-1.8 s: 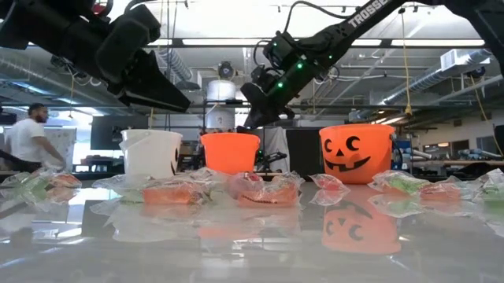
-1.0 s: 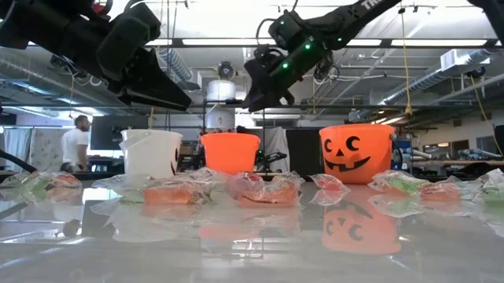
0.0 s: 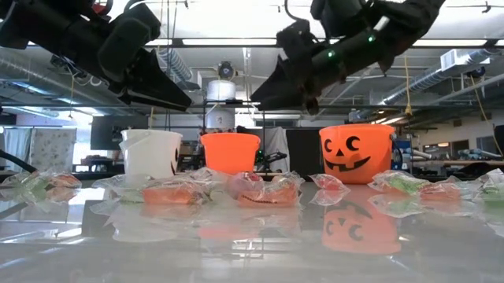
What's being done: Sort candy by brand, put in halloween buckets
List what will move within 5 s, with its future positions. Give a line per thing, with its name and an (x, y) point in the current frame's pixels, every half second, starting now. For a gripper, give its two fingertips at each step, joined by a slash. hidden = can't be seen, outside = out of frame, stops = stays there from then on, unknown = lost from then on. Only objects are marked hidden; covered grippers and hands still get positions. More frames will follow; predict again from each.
pink wrapped lollipop: (240, 184) (240, 184) (240, 184) (236, 186) (221, 173) (207, 158) (206, 131) (214, 126) (229, 117) hidden hidden
robot's left gripper: (187, 108)/(190, 104) (187, 108)/(190, 104) (187, 108)/(190, 103) (187, 109)/(189, 104) (186, 109)/(188, 105) (193, 95)/(194, 88) (201, 78)/(202, 68) (199, 73)/(200, 65) (197, 78)/(199, 70) (194, 83)/(198, 77) (188, 95)/(192, 90)
robot's right gripper: (252, 100)/(258, 109) (258, 97)/(265, 108) (260, 141)/(262, 150) (246, 187)/(252, 191) (242, 187)/(244, 191) (227, 163)/(228, 171) (219, 125)/(220, 133) (222, 125)/(226, 130) (233, 115)/(238, 118) (244, 113)/(252, 117) (231, 103)/(241, 110)

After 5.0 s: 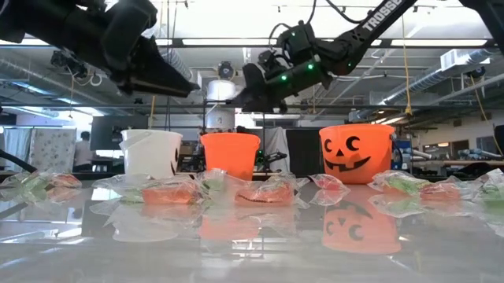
robot's left gripper: (188, 95)/(192, 90) (184, 102)/(187, 98) (152, 114)/(155, 112) (38, 133)/(33, 128) outside outside outside outside outside outside outside
robot's right gripper: (231, 103)/(241, 110) (241, 84)/(249, 92) (236, 63)/(246, 70) (236, 82)/(245, 86) (238, 90)/(248, 94) (240, 86)/(252, 91) (249, 65)/(253, 75) (292, 76)/(288, 84) (296, 87)/(294, 94) stops

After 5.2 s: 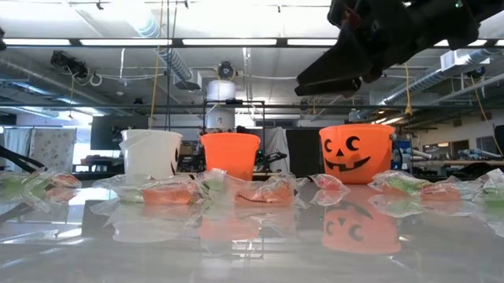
blue wrapped lollipop: hidden hidden hidden hidden hidden hidden hidden (117, 142) (157, 128) (170, 109) (211, 102)
orange wrapped gummy candy: hidden hidden hidden hidden hidden hidden (16, 193) (46, 187) stops
robot's left gripper: outside outside outside outside outside outside (11, 191)/(11, 191) (142, 144)/(142, 144) (181, 124)/(181, 124) (164, 117)/(164, 117) (229, 105)/(229, 105)
robot's right gripper: (299, 83)/(297, 94) (304, 78)/(300, 90) (303, 79)/(300, 91) (312, 89)/(307, 99) (323, 95)/(316, 107) (334, 103)/(326, 114) (353, 125)/(343, 133) (359, 124)/(348, 134) (351, 117)/(342, 123) (338, 120)/(335, 121) (328, 126)/(327, 126)

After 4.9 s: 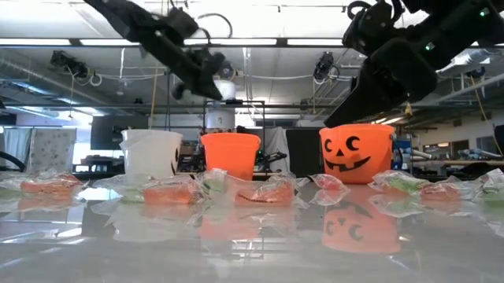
robot's left gripper: (222, 99)/(222, 99) (239, 115)/(241, 114) (218, 96)/(221, 94) (171, 76)/(174, 73) (76, 76)/(76, 70) outside outside outside outside outside outside
robot's right gripper: (328, 126)/(327, 126) (329, 127)/(328, 127) (338, 135)/(335, 134) (341, 130)/(338, 131) (350, 122)/(344, 127) (355, 112)/(345, 121) stops

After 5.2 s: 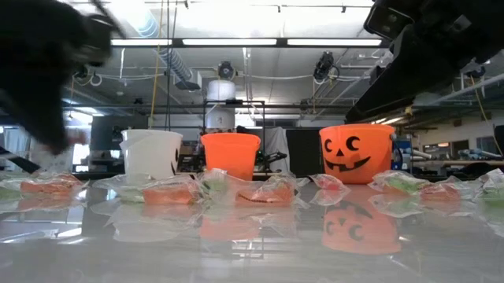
red wrapped lollipop: (60, 144) (176, 128) (235, 109) (235, 96) hidden hidden hidden hidden hidden hidden hidden
robot's left gripper: (64, 152)/(68, 150) (195, 145)/(200, 145) (244, 97)/(248, 96) (236, 106)/(243, 106) (238, 105)/(246, 103) (198, 106)/(204, 103) (112, 90)/(117, 76) outside outside outside outside
robot's right gripper: (358, 111)/(349, 121) (365, 107)/(360, 120) (360, 119)/(359, 128) (354, 122)/(355, 130) (352, 123)/(354, 132) (353, 127)/(352, 133) (336, 109)/(336, 118) (311, 86)/(310, 98) (306, 87)/(305, 100) stops

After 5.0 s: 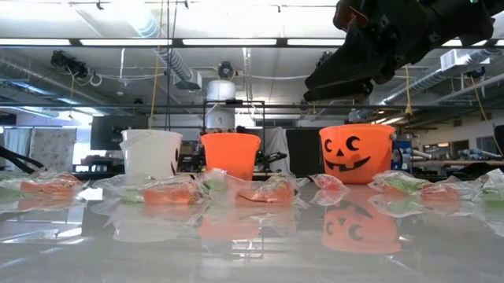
robot's left gripper: outside outside outside outside outside (34, 113)/(42, 108) (162, 116)/(169, 114) (219, 102)/(225, 100) (219, 119)/(229, 115) (203, 115)/(211, 110) (159, 107)/(166, 97)
robot's right gripper: (307, 87)/(306, 100) (307, 88)/(306, 100) (308, 89)/(307, 101) (309, 88)/(307, 101) (308, 87)/(306, 100) (303, 87)/(302, 99) (298, 77)/(296, 89) (297, 81)/(296, 92) (301, 94)/(299, 102) stops

